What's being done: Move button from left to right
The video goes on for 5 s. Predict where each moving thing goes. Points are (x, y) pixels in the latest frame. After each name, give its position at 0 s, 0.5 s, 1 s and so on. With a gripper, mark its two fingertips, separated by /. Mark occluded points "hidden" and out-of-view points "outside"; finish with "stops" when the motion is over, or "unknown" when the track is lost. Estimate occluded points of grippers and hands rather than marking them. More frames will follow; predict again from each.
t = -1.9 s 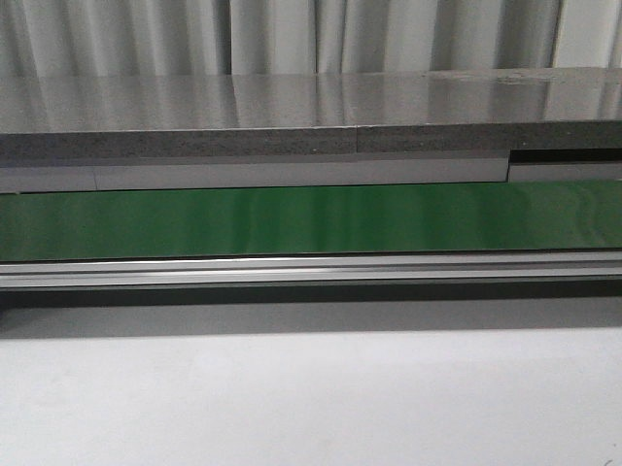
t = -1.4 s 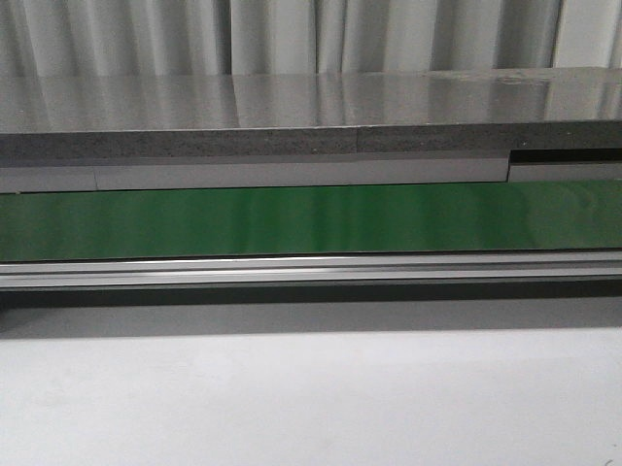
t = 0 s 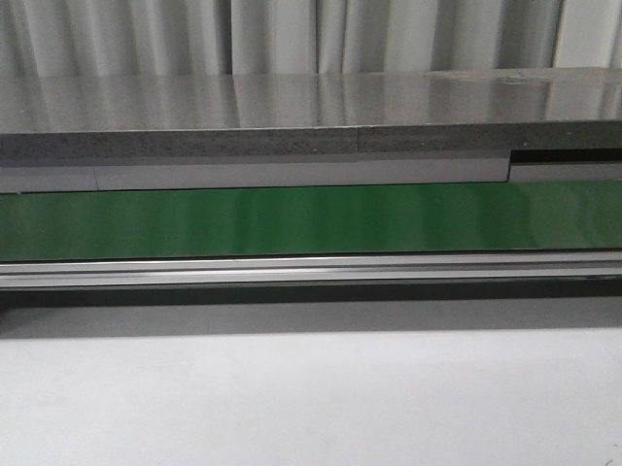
black push button with yellow cap: hidden hidden hidden hidden hidden (43, 208) (91, 208) (140, 207) (189, 206) (236, 205) (286, 204)

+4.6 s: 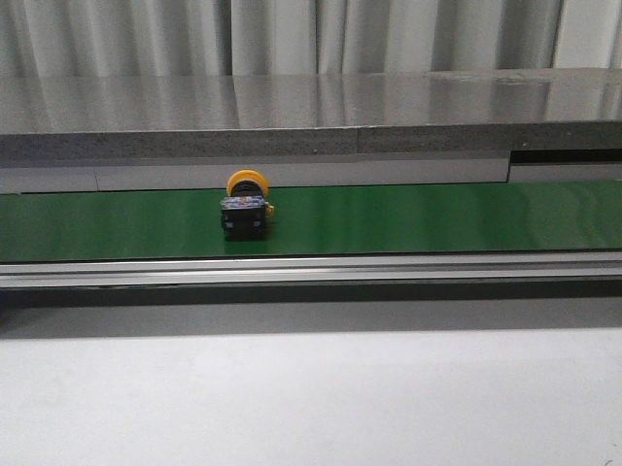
black push button with yellow cap: (246, 205) (295, 204) (341, 203) (388, 202) (436, 201) (484, 200) (531, 198) (575, 197) (591, 194) (589, 183) hidden
robot's right gripper: outside outside outside outside outside outside (599, 128)/outside (573, 173)/outside (577, 204)/(615, 203) (604, 149)/outside outside

